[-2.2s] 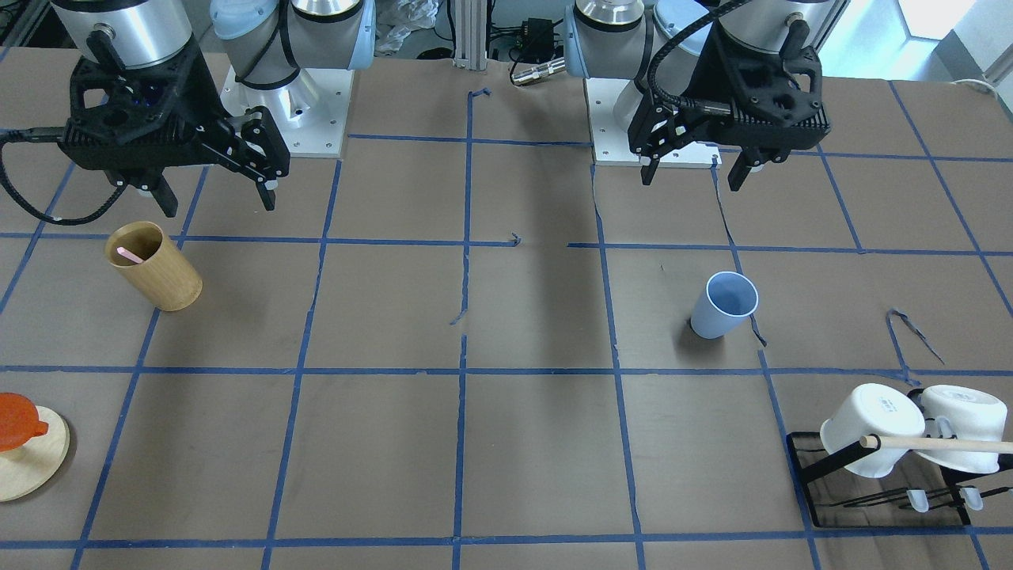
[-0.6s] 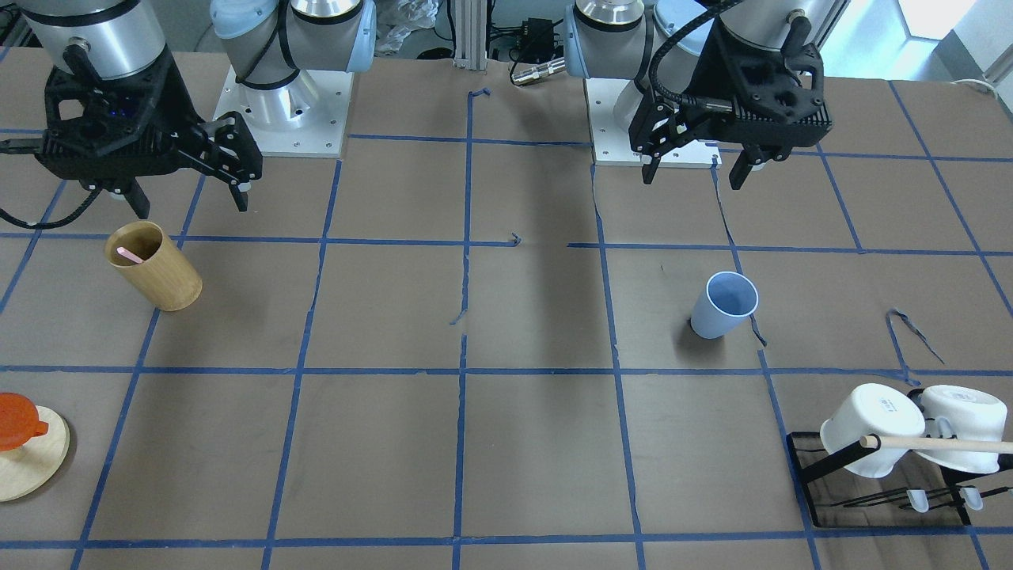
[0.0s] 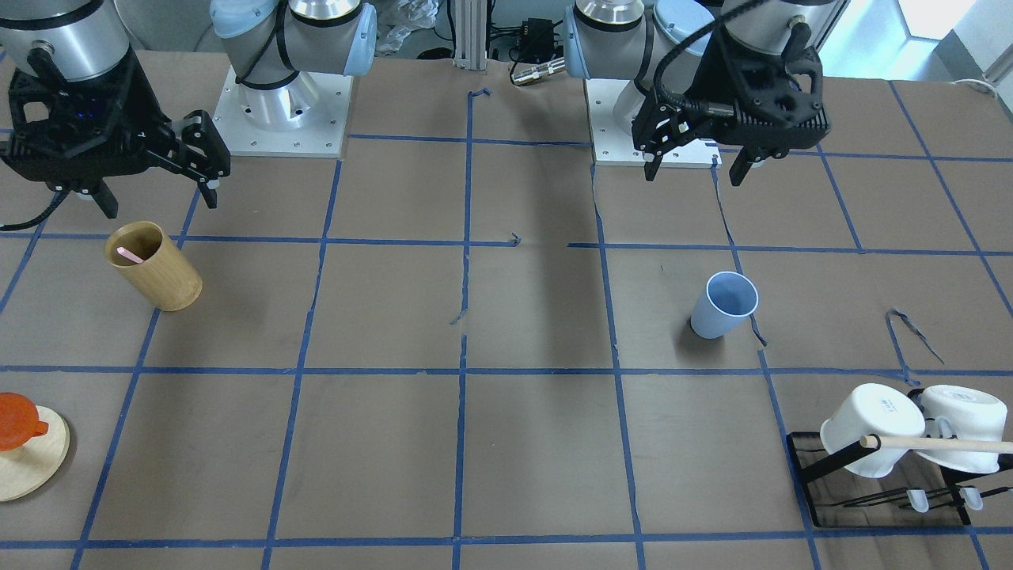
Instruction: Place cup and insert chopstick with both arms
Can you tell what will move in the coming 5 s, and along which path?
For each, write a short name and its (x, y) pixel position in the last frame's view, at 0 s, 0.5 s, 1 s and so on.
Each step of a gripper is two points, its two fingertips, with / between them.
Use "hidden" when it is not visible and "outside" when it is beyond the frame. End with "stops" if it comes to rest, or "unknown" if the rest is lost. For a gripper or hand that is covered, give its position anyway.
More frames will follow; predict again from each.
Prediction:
light blue cup: (723, 304) (723, 304) (723, 304) (723, 308) (722, 313) (723, 316) (725, 317) (725, 316) (712, 318) (646, 333) (566, 376)
pink chopstick: (149, 269) (149, 269) (149, 269) (149, 269) (149, 269) (149, 269) (149, 269) (149, 269) (148, 269) (143, 267) (119, 241)
robot's left gripper: (729, 181)/(651, 177) (735, 229)/(669, 226) (740, 269)/(689, 268) (734, 283)/(692, 283) (728, 289)/(697, 288) (722, 291)/(698, 291) (726, 292)/(693, 291) (734, 291)/(682, 288) (709, 297)/(697, 296) (625, 317)/(622, 317) (498, 360)/(496, 360)
robot's right gripper: (211, 203)/(120, 211) (169, 210)/(79, 222) (141, 224)/(57, 244) (144, 236)/(66, 262) (144, 244)/(71, 275) (153, 246)/(90, 278) (142, 254)/(100, 276) (145, 259)/(117, 272) (140, 261)/(124, 268) (127, 261)/(120, 264) (90, 231)/(82, 234)

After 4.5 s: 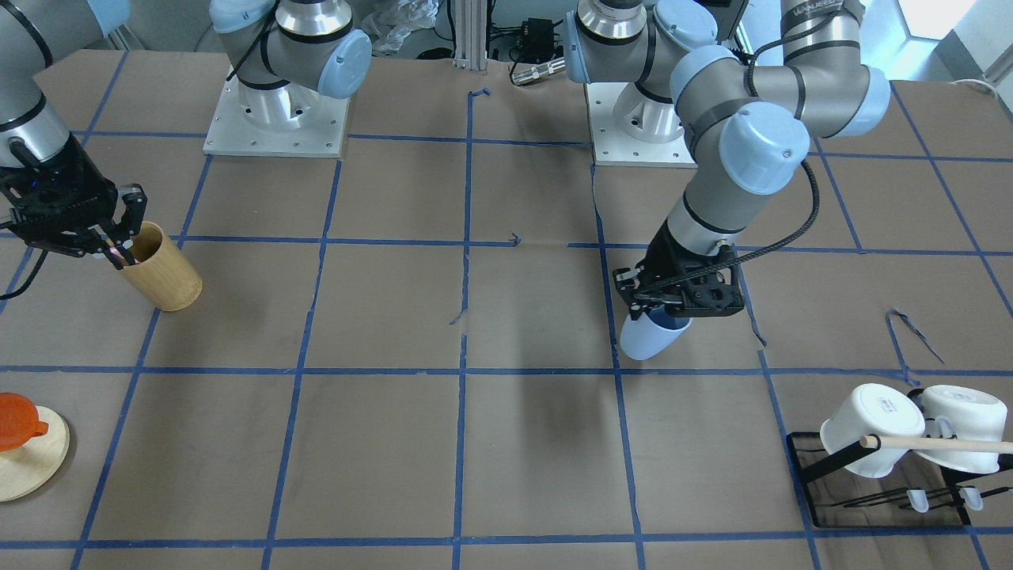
light blue cup: (654, 329) (574, 372) (494, 414) (452, 435) stops
pink chopstick: (146, 269) (121, 243) (96, 217) (106, 213) (151, 231) (223, 262) (319, 304) (376, 342) (427, 379) (438, 399) (439, 411)
robot's left gripper: (636, 315)/(634, 315) (507, 355)/(505, 355) (448, 404)/(445, 403) (446, 422)/(406, 419) (467, 421)/(392, 419) (533, 318)/(451, 319) (633, 212)/(559, 218) (662, 203)/(588, 193) (674, 206)/(599, 195) stops
robot's right gripper: (129, 261)/(122, 264) (94, 234)/(86, 237) (58, 202)/(49, 205) (96, 206)/(87, 210) (148, 225)/(139, 229) (258, 273)/(250, 277) (343, 303)/(335, 307) (400, 341)/(392, 345) (431, 368)/(423, 374) (438, 388)/(431, 393) (440, 403)/(433, 408)

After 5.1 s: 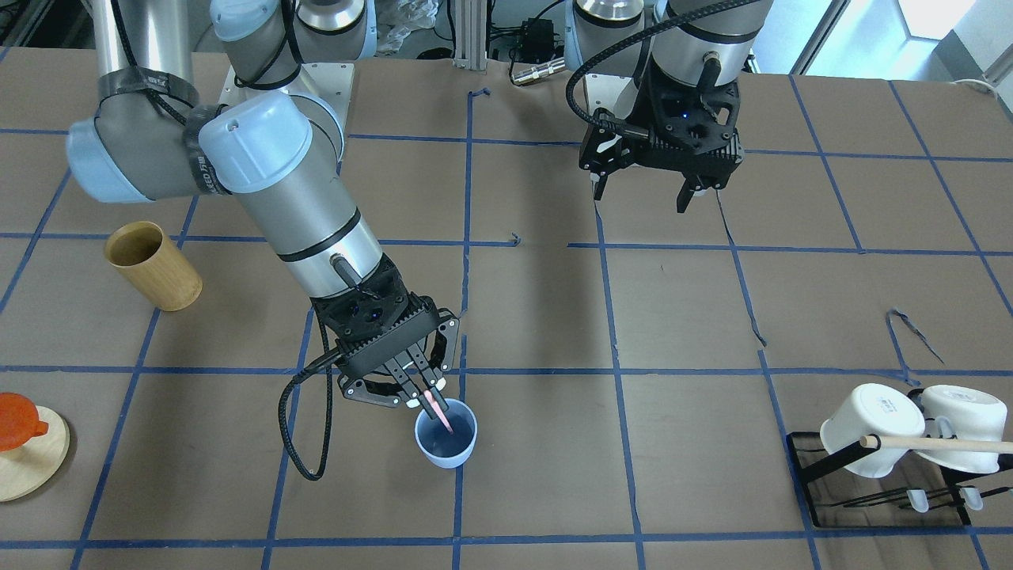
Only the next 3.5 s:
pink chopstick: (440, 415) (448, 434) (456, 453) stops
robot's right gripper: (440, 404)/(433, 409) (450, 396)/(421, 412) (412, 372)/(359, 398) (301, 286)/(241, 300) (274, 200)/(202, 208) (269, 180)/(186, 186) (257, 185)/(170, 190) (258, 187)/(172, 192)

